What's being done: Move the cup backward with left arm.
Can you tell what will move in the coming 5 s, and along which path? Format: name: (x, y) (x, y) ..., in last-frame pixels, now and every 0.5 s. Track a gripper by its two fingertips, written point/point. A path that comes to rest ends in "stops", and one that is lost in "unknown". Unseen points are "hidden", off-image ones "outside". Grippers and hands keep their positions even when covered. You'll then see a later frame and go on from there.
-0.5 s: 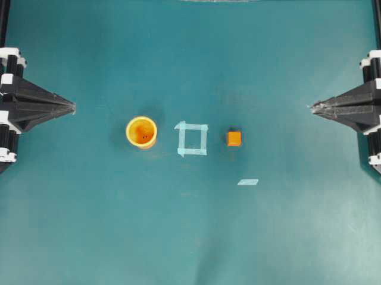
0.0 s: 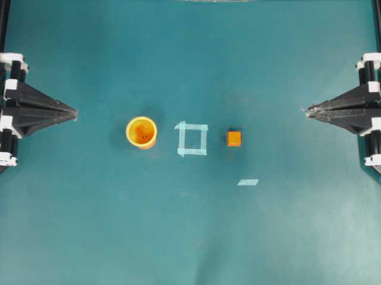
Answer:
orange plastic cup: (142, 132) (142, 132) (142, 132) (142, 132) (142, 132) (143, 132) (146, 130) (148, 127) (151, 123) (153, 115) (153, 88)
robot's left gripper: (74, 109)/(73, 115) (87, 102)/(84, 134) (87, 97)/(83, 139) (107, 102)/(107, 141) (123, 112)/(123, 148) (134, 118)/(135, 152) (146, 113)/(148, 147) (155, 118)/(156, 151) (156, 123)/(156, 153) (159, 100)/(162, 129) (157, 73)/(165, 101)
robot's right gripper: (315, 118)/(314, 103) (315, 118)/(314, 103) (316, 117)/(315, 101) (317, 115)/(316, 100) (319, 114)/(318, 98) (323, 112)/(322, 96) stops

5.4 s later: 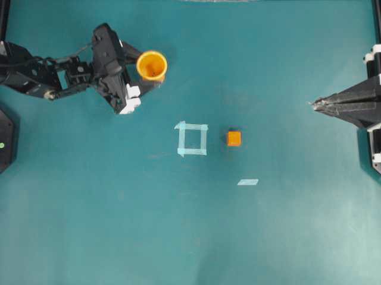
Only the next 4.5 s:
orange plastic cup: (152, 68) (150, 41) (145, 26) (143, 19) (146, 14) stops
robot's left gripper: (154, 53)/(164, 79) (150, 25)/(164, 49) (145, 13)/(160, 36) (143, 5)/(159, 25) (145, 2)/(162, 22) stops

